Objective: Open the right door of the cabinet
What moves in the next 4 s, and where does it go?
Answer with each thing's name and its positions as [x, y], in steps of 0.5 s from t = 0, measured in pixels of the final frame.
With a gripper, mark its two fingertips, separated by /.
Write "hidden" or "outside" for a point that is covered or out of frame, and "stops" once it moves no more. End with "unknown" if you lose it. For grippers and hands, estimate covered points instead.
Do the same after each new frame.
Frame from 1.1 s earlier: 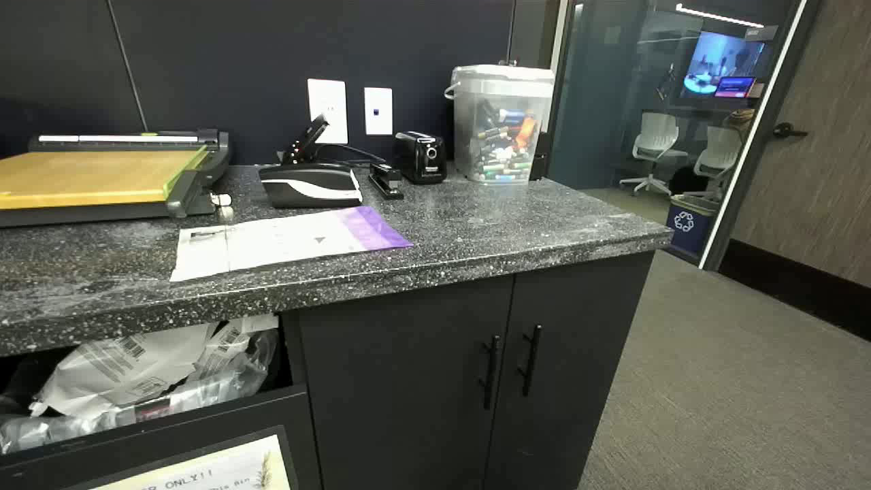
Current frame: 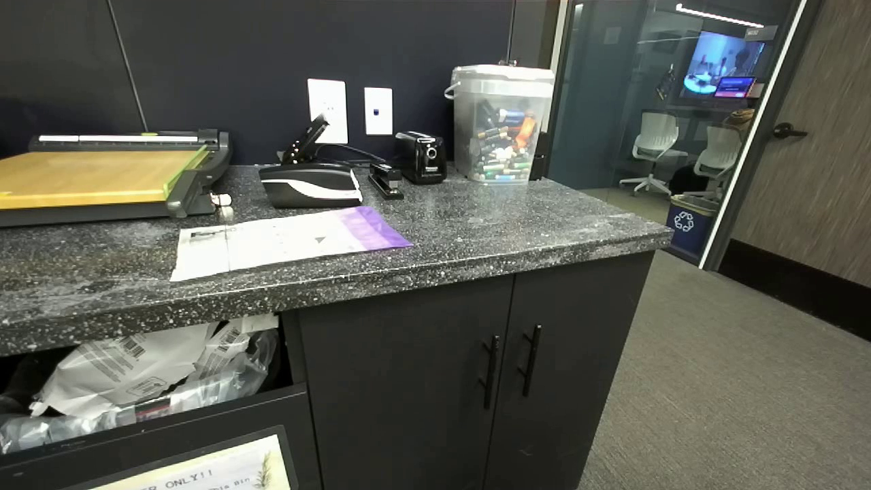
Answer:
gripper: outside outside/[849, 262] [796, 364]/[736, 393] [694, 387]/[645, 412] [618, 378]/[572, 397] [584, 364]/[541, 379] [558, 360]/[516, 375] [533, 361]/[509, 369] [526, 365]/[520, 367]

